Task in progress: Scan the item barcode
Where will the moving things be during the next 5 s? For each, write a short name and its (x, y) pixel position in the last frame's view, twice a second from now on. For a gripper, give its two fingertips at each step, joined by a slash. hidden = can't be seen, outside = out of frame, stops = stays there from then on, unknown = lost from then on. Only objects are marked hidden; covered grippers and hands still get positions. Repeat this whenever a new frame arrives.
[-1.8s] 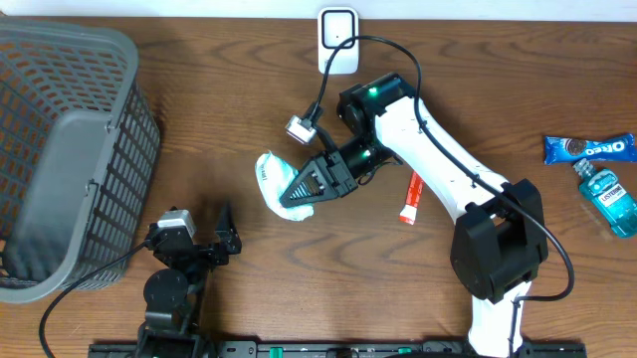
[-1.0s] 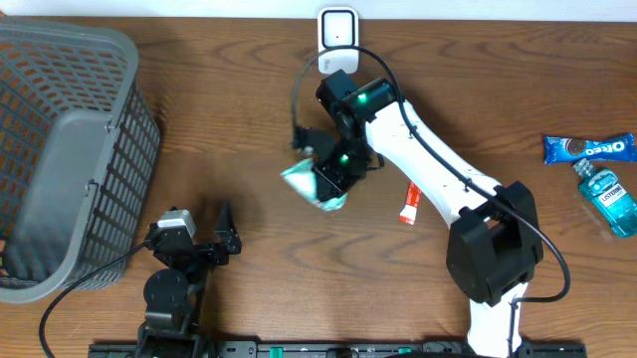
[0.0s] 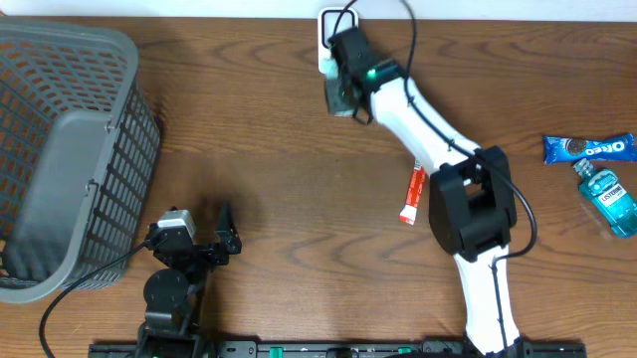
mint green wipes packet: (338, 84) (332, 39) (332, 38) (387, 49) (469, 73) (556, 115) (569, 121) stops
robot's right gripper: (343, 91)/(345, 91) (334, 56)/(336, 56) (338, 55)/(340, 55) (373, 56)/(376, 55) (490, 75)/(492, 76) (562, 122)/(573, 125) (553, 102)/(600, 120) (391, 84)/(444, 89) (346, 174)/(396, 171) (390, 174)/(438, 179) (496, 134)/(570, 158)

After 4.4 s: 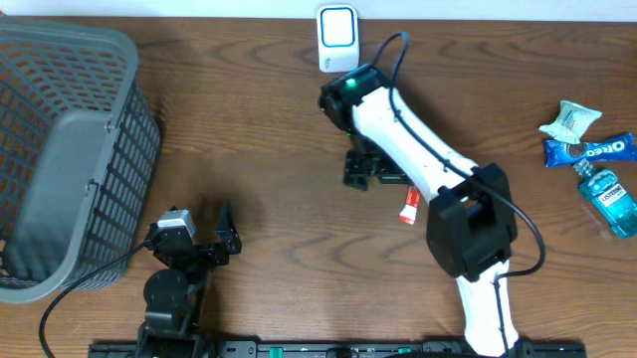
red stick sachet: (414, 189) (414, 189) (414, 189) (417, 188) (420, 187) (422, 186) (444, 184) (427, 195) (416, 217) stops
robot's right gripper: (372, 188)/(420, 190) (451, 116)/(519, 133) (457, 164)/(517, 183) (400, 194)/(441, 203) (410, 190)/(441, 199) (424, 187)/(424, 187) (442, 180)/(442, 180) (426, 197)/(426, 197) (390, 222)/(437, 217) (411, 219)/(444, 221) (417, 238)/(438, 244)

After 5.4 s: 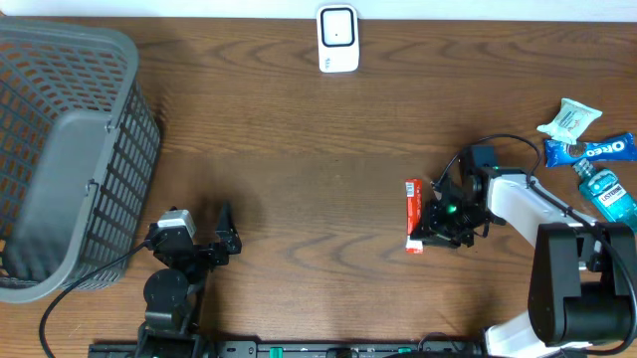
red stick sachet: (414, 216) (422, 220) (435, 221) (433, 217) (433, 217) (433, 217) (437, 211) (437, 208) (435, 209) (436, 209) (427, 204)
robot's right gripper: (414, 239)/(424, 243) (419, 240)/(419, 240) (445, 217)/(445, 217) (437, 223)/(469, 234) (422, 248)/(447, 264) (420, 227)/(435, 238) (435, 242)/(435, 242) (432, 174)/(432, 174) (408, 211)/(447, 221) (426, 209)/(465, 224) (441, 201)/(441, 201)

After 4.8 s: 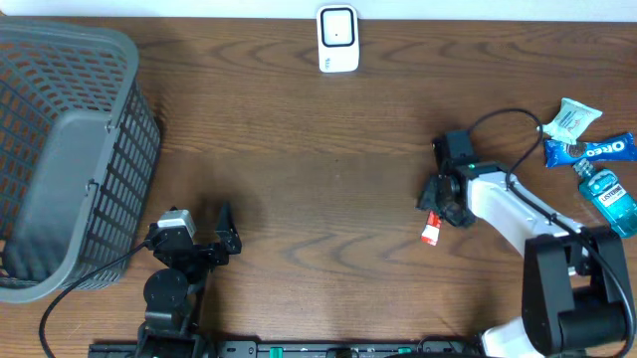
red stick sachet: (437, 210) (411, 196) (386, 182) (372, 180) (375, 197) (378, 214) stops
robot's right gripper: (430, 204)/(453, 215) (447, 203)/(447, 203) (383, 168)/(383, 168) (360, 148)/(360, 148) (383, 195)/(383, 195) (383, 194)/(388, 194) (342, 190)/(388, 184) (345, 194)/(390, 216) (346, 161)/(355, 210) (378, 206)/(389, 254) (376, 234)/(383, 267)

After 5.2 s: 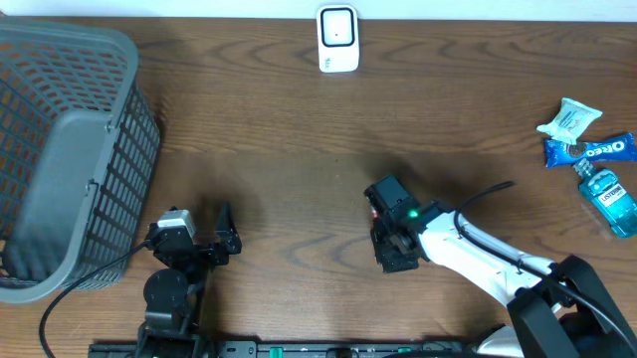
red stick sachet: (379, 219) (358, 207) (338, 169) (367, 50) (368, 27) (364, 20) (358, 18) (352, 16) (435, 23) (578, 35) hidden
robot's right gripper: (381, 250)/(382, 254) (374, 223)/(375, 224) (363, 166)/(364, 165) (400, 41)/(401, 41) (404, 24)/(405, 24) (379, 8)/(380, 8) (357, 22)/(358, 21) (352, 18)/(353, 18) outside (597, 29)/(598, 29) outside

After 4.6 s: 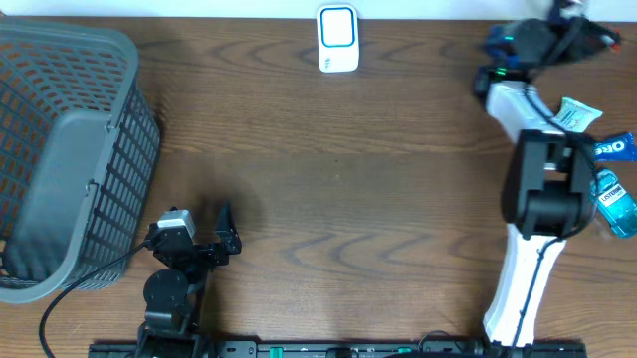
robot's right gripper: (621, 47)/(622, 47) outside outside (614, 32)/outside (601, 66)/outside (595, 98)/outside (587, 97)/outside (509, 42)/(614, 22) (513, 91)/(601, 59) (495, 198)/(575, 172) (464, 210)/(530, 191)

